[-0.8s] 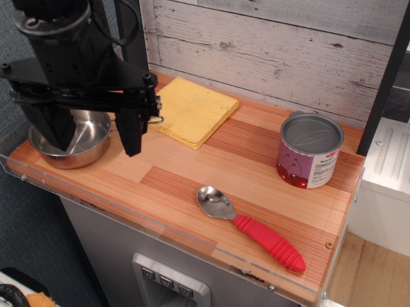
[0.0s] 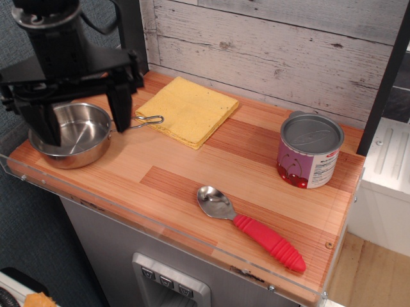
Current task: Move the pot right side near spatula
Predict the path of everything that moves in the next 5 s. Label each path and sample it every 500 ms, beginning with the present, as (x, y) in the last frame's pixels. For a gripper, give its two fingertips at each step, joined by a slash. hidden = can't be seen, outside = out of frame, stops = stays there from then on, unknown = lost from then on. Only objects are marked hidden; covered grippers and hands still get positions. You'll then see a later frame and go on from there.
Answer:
steel pot with wire handle: (73, 136) (73, 136) (73, 136) (73, 136) (73, 136) (71, 131) (69, 127) (67, 123) (78, 124) (94, 134) (119, 147)
black robot gripper: (56, 145)/(122, 131) (69, 138)/(124, 121) (82, 131)/(126, 111) (95, 124)/(128, 101) (94, 130)/(124, 107) (95, 124)/(119, 108) (97, 119)/(113, 108) (98, 114)/(107, 109) (112, 121)/(122, 119) (129, 137)/(141, 136) (154, 151)/(167, 151)

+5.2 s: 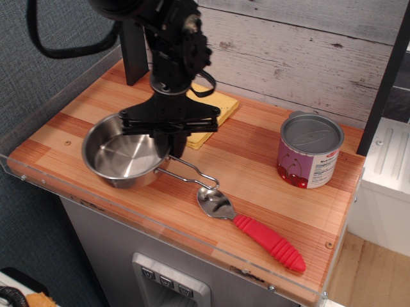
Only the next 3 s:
steel pot with wire handle: (129, 152) (135, 159) (142, 166) (147, 171) stops
black robot gripper: (163, 157)/(177, 157) (166, 165)/(184, 164) (169, 172)/(191, 171) (167, 173)/(196, 171) (144, 147)/(195, 144) (128, 112)/(178, 123) (132, 79)/(179, 96)

